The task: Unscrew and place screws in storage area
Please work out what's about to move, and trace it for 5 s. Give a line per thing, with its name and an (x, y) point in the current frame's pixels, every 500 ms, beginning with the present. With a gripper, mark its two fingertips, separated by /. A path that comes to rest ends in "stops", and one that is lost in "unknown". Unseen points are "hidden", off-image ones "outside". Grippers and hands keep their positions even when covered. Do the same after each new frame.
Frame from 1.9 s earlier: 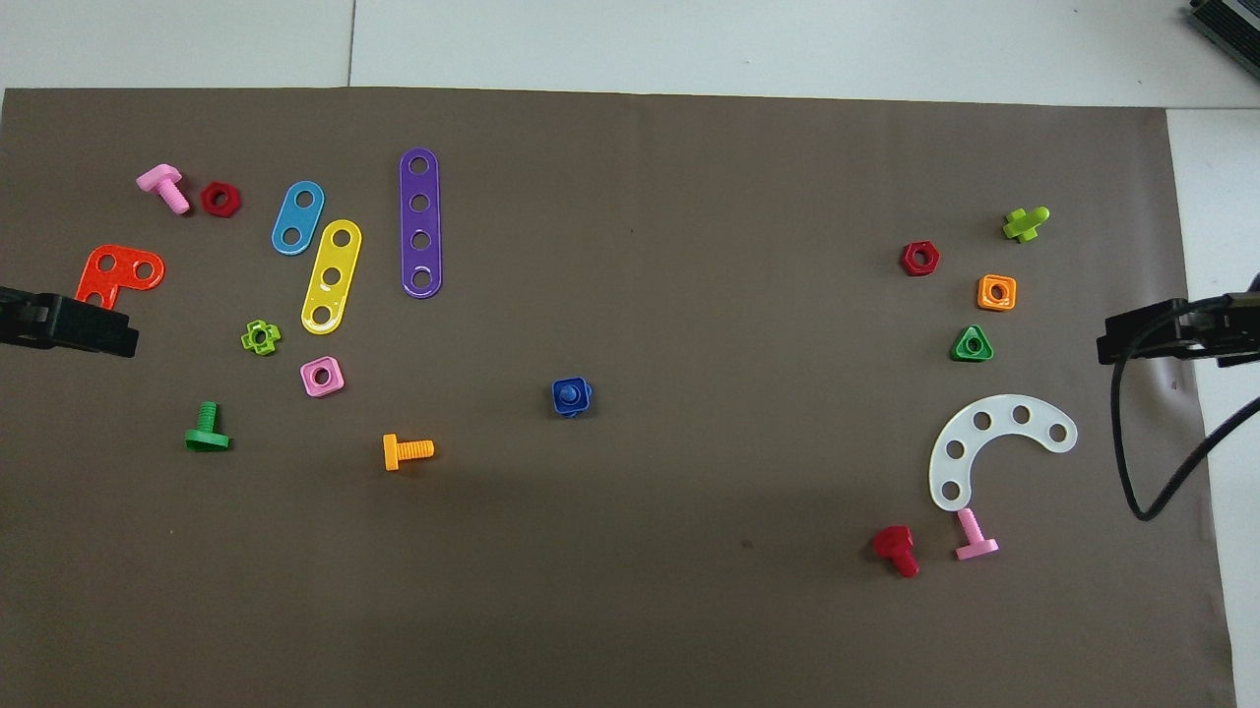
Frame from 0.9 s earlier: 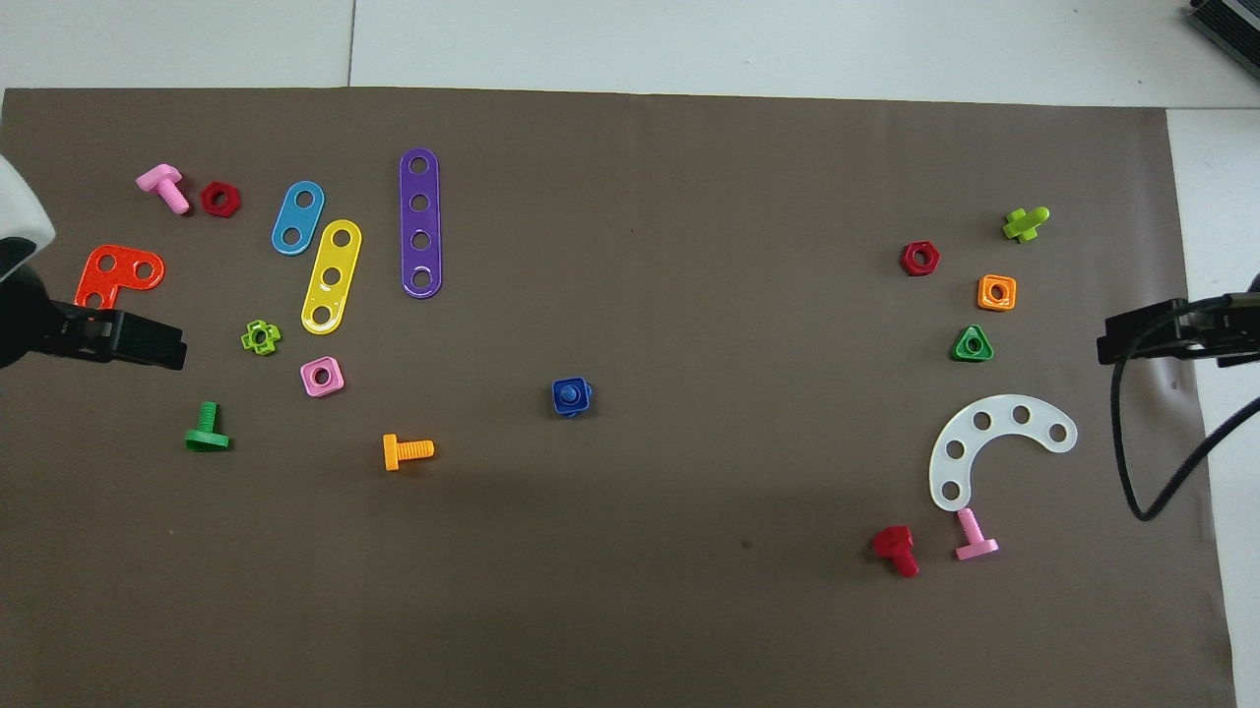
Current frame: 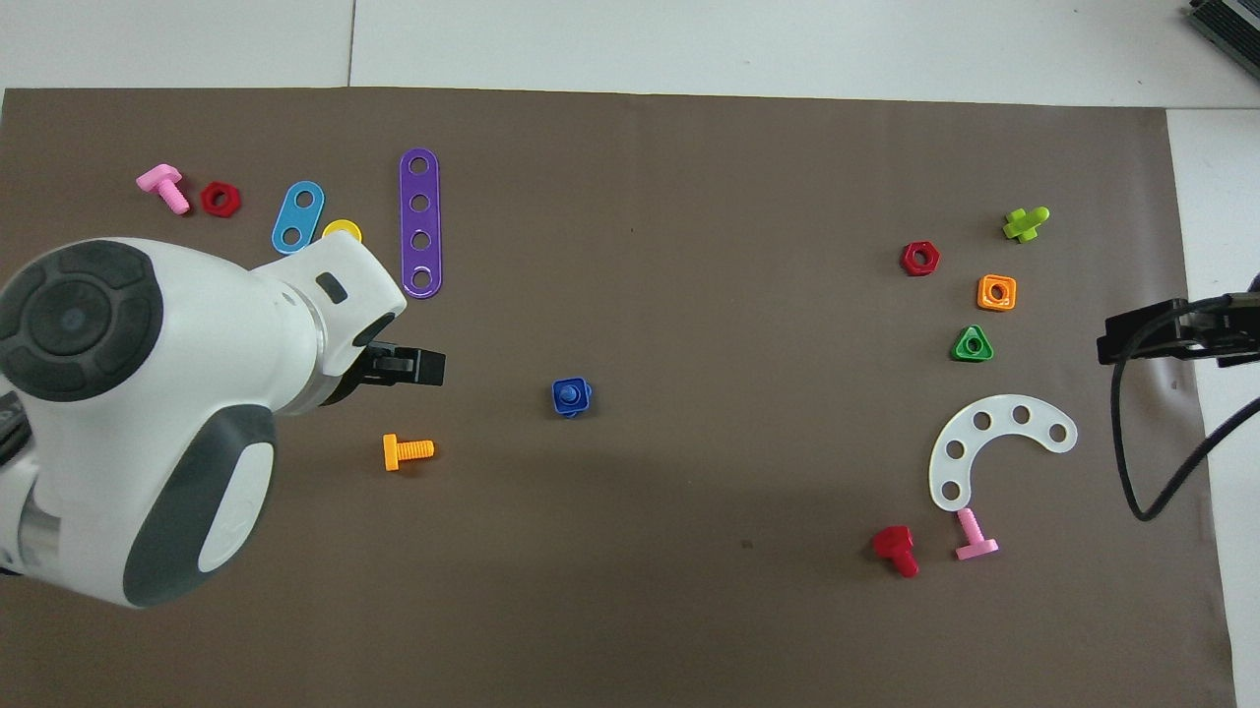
robot's left gripper: (420, 364)/(326, 356) (536, 373)/(453, 367) (580, 377)/(503, 370) (599, 384)/(526, 377) (612, 399)/(544, 393) (610, 404)/(545, 397) (604, 405)/(546, 399) (599, 407)/(548, 401) (591, 406)/(557, 402) (595, 397)/(561, 394) (590, 387)/(554, 384)

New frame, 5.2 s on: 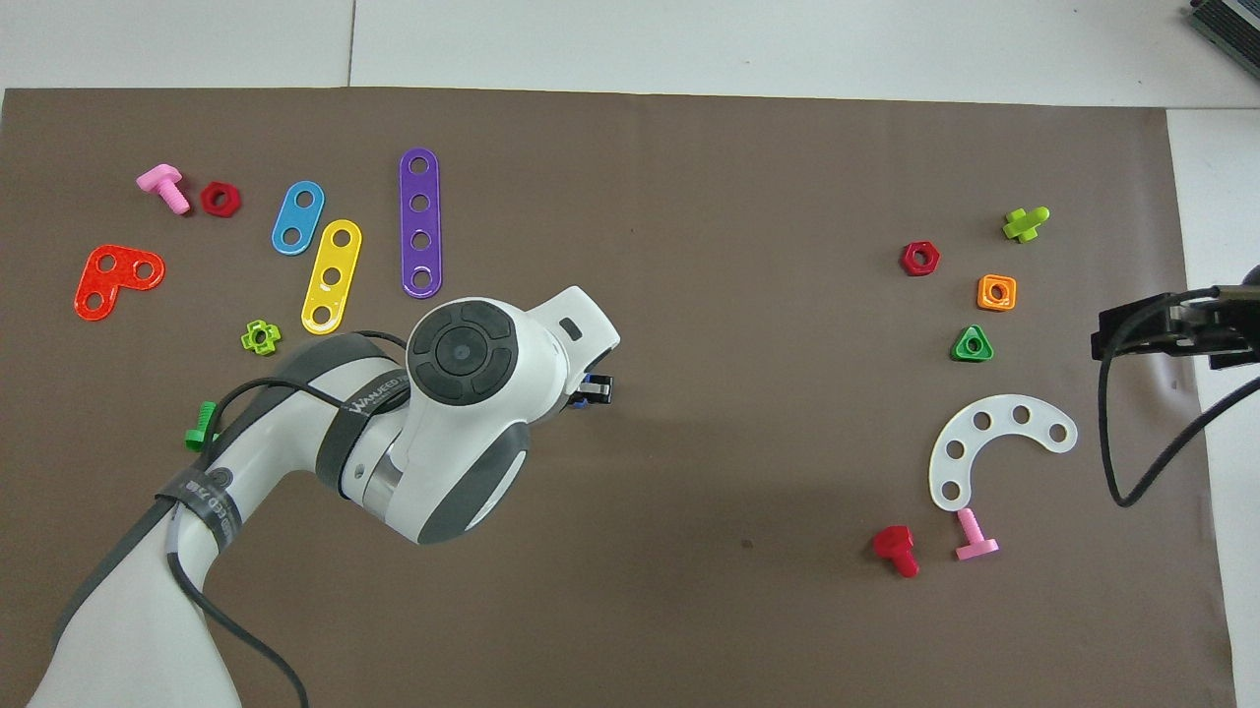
blue square nut: (573, 391) hidden (428, 350) (410, 358) stops
blue triangular-head screw: (581, 387) (581, 387) (581, 387) (581, 387) hidden hidden hidden hidden hidden hidden (842, 312)
robot's left gripper: (578, 387)/(541, 384) (498, 367)/(461, 364) (431, 359)/(396, 356) (419, 363)/(384, 359) (408, 361)/(362, 355) (407, 355)/(334, 346) (327, 340)/(242, 330) (184, 347)/(78, 337) (102, 311)/outside (113, 324)/outside (110, 339)/outside
robot's right gripper: (1214, 355)/(1102, 346) (1148, 332)/(1040, 332) (904, 320)/(811, 324) (697, 356)/(617, 353) (617, 384)/(545, 385) (606, 380)/(557, 383) (597, 385)/(564, 387) (593, 385)/(570, 387) (588, 384)/(573, 385) (678, 312)/(661, 310) (884, 298)/(867, 298)

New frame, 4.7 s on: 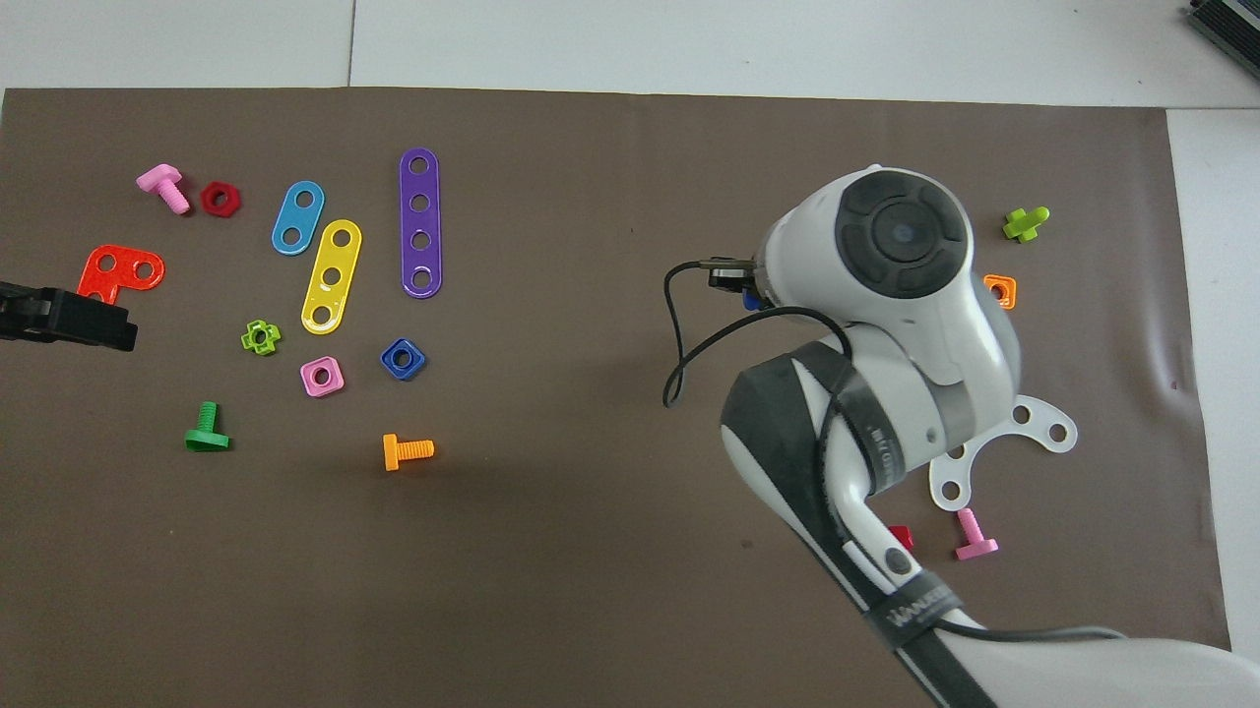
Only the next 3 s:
blue triangular-head screw: (760, 299) (889, 319) (916, 335) stops
robot's right gripper: (775, 286)/(758, 284) (906, 309)/(890, 309) (930, 332)/(915, 332) (928, 337)/(903, 337) (1027, 282)/(946, 281) (1183, 336)/(1080, 321) (1238, 355)/(1124, 339)

